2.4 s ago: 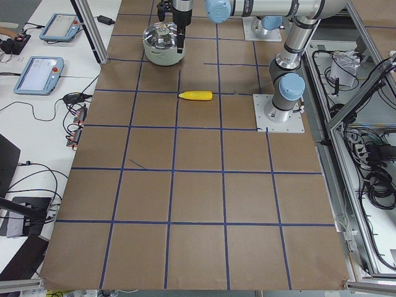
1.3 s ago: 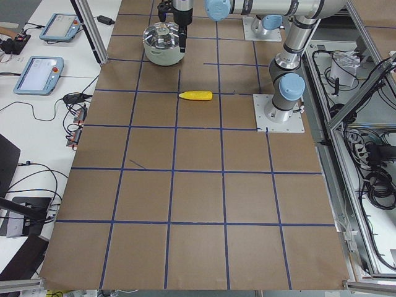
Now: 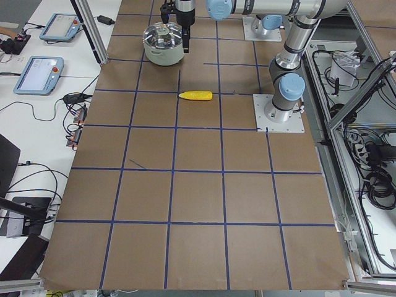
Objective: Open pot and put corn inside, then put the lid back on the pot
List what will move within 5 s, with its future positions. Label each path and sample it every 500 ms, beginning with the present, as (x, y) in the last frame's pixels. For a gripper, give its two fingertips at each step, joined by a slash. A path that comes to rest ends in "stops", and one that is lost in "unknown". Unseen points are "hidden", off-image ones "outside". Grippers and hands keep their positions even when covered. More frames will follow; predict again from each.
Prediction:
glass pot lid: (163, 35) (163, 35) (163, 35) (163, 35) (163, 35) (163, 35) (163, 35) (163, 34) (163, 32) (163, 30) (164, 24)
robot's left gripper: (186, 53)/(187, 40) (186, 53)/(186, 41) (185, 53)/(185, 40) (185, 53)/(185, 40) (185, 53)/(185, 40) (185, 53)/(185, 40) (185, 53)/(185, 40) (185, 53)/(185, 40) (184, 53)/(185, 40) (184, 53)/(184, 40) (185, 70)/(186, 58)
robot's right gripper: outside outside (174, 8)/outside (168, 22)/(167, 13) (163, 29)/(162, 20) (161, 33)/(160, 24) (161, 33)/(160, 25) (162, 33)/(161, 28) (162, 31)/(162, 27) (162, 27)/(162, 22) (163, 20)/(163, 15)

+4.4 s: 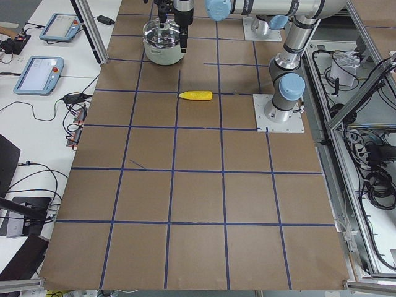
glass pot lid: (163, 31) (164, 27) (167, 12) (170, 6) (174, 3) (178, 1) hidden hidden hidden hidden hidden
yellow corn cob: (196, 95) (196, 95) (196, 95) (196, 95) (196, 95) (196, 95) (193, 94) (188, 87) (174, 64) (163, 42) (161, 27)
robot's left gripper: (184, 53)/(184, 40) (185, 65)/(186, 52) (185, 89)/(186, 76) (191, 102)/(193, 90) (194, 101)/(196, 89) (196, 102)/(198, 92) (196, 99)/(197, 94) (187, 91)/(187, 87) (173, 70)/(174, 66) (163, 43)/(162, 39) (162, 30)/(162, 27)
robot's right gripper: (162, 28)/(162, 24) (163, 23)/(162, 18) (165, 10)/(164, 5) outside outside outside outside outside stops

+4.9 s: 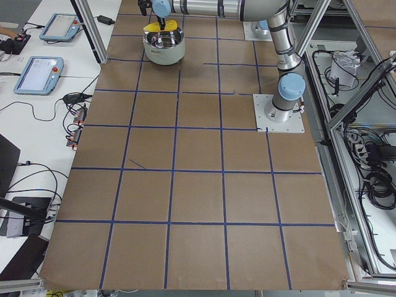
glass pot lid: hidden hidden hidden hidden hidden hidden hidden (173, 12) (167, 24) (164, 30) (164, 30)
yellow corn cob: (161, 27) (161, 31) (162, 35) (163, 39) (164, 42) stops
robot's left gripper: (162, 30)/(161, 27) (162, 35)/(161, 32) (162, 39)/(161, 36) (162, 41)/(160, 34) (159, 34)/(156, 22) (155, 32)/(155, 18) (172, 37)/(174, 23) (186, 45)/(186, 31) (185, 48)/(185, 34) (186, 47)/(185, 34) (183, 46)/(183, 33)
robot's right gripper: outside outside outside outside outside outside outside (170, 11)/(170, 6) (165, 25)/(164, 20) (163, 29)/(162, 24) (163, 28)/(162, 23)

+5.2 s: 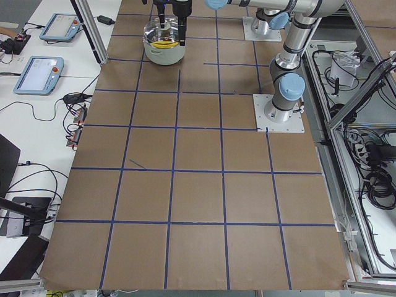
robot's right gripper: (163, 28)/(162, 23) (162, 30)/(161, 25) (162, 31)/(161, 26) (162, 31)/(161, 26) (162, 31)/(161, 26) (162, 31)/(161, 26) (161, 30)/(160, 23) (158, 19)/(158, 10) outside outside outside

